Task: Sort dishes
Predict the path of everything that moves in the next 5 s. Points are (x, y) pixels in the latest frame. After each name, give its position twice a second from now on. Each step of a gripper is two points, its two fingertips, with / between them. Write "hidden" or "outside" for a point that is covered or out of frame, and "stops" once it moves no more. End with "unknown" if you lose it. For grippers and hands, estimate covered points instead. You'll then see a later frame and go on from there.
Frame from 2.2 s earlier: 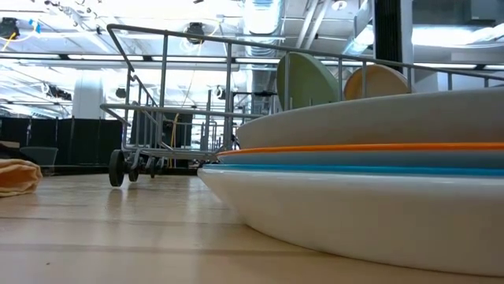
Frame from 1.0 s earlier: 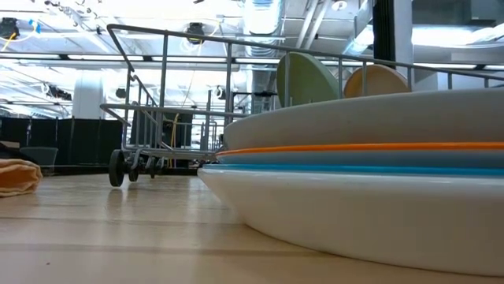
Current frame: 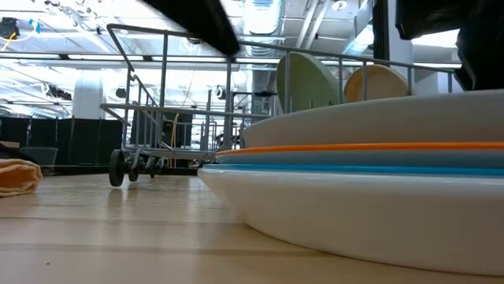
light gray plate: (386, 125) (379, 126) (380, 127) (385, 128) (399, 132) (405, 130) (400, 126) (393, 127) (386, 120) (385, 97) (385, 68)
left gripper: (228, 54)/(235, 51) (210, 79)/(242, 80) (219, 115)/(245, 113) (233, 146)/(251, 140) (241, 150)/(258, 145) (247, 148)/(259, 144) (247, 148)/(259, 144) (249, 146)/(262, 141) (262, 90)/(275, 85) outside outside
right gripper: (477, 133)/(491, 133) (455, 138)/(471, 138) (446, 141)/(462, 141) (435, 144)/(452, 144) (437, 128)/(453, 130) (481, 110)/(500, 132) (467, 114)/(494, 139) (460, 121)/(490, 145) (451, 113)/(475, 132) outside outside

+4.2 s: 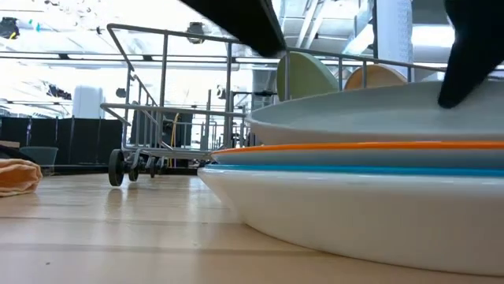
light gray plate: (384, 114) (385, 85) (385, 57) (386, 28) hidden hidden hidden (258, 8) (241, 9) (237, 7) (247, 8)

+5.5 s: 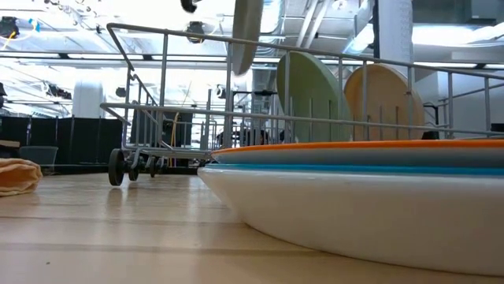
light gray plate: (247, 21) (242, 39) (237, 56) (232, 77) (228, 94) (223, 98) stops
left gripper: outside outside (231, 18)/(235, 12) (223, 31)/(230, 24) (216, 28)/(226, 22) (213, 16)/(221, 11) outside (124, 13)/(129, 8) outside outside outside

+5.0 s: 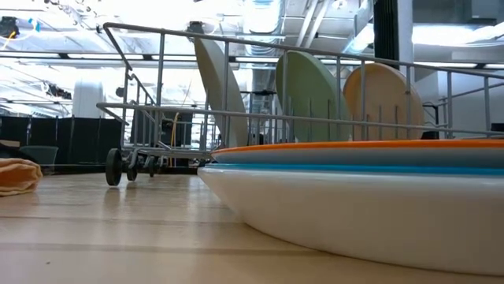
right gripper: outside outside outside outside outside outside outside (463, 106)/(474, 105) (456, 154)/(469, 153) (457, 167)/(473, 167) (456, 173)/(472, 173)

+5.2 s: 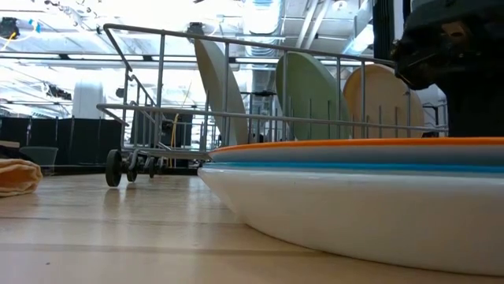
orange-rimmed plate: (368, 154) (376, 113) (371, 121) (369, 124) (365, 125) (369, 118) (380, 105) (391, 92) (401, 96) (409, 103) (411, 101)
blue-rimmed plate: (365, 172) (363, 169) (363, 169) (363, 169) (361, 167) (363, 167) (369, 170) (375, 172) (388, 173) (403, 174) (403, 174)
white deep plate: (372, 216) (369, 218) (369, 218) (369, 218) (369, 218) (372, 217) (375, 216) (379, 216) (392, 212) (408, 207) (408, 207)
left gripper: outside outside outside (165, 73)/(254, 32) (184, 105)/(277, 59) (213, 123)/(300, 76) (240, 118)/(313, 74) (268, 113)/(325, 71) (284, 107)/(318, 79) (298, 100)/(306, 90) (302, 99)/(310, 88)
right gripper: (460, 174)/(476, 174) (455, 175)/(471, 175) (453, 175)/(469, 175) (451, 175)/(467, 175) (450, 174)/(465, 174) (450, 171)/(465, 171) (451, 167)/(466, 167) (452, 163)/(468, 163) (456, 160)/(472, 160) (461, 158)/(477, 158) (490, 93)/(501, 93)

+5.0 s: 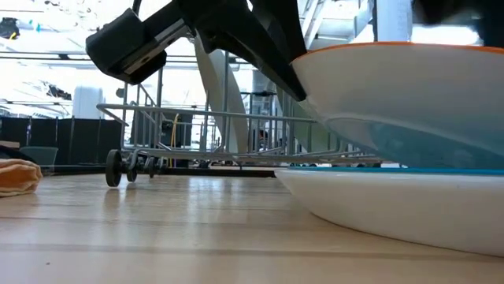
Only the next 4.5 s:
orange-rimmed plate: (411, 101) (432, 59) hidden hidden hidden hidden hidden hidden hidden hidden
left gripper: (302, 99)/(310, 88) (349, 60)/(357, 50) outside outside outside outside outside outside outside outside

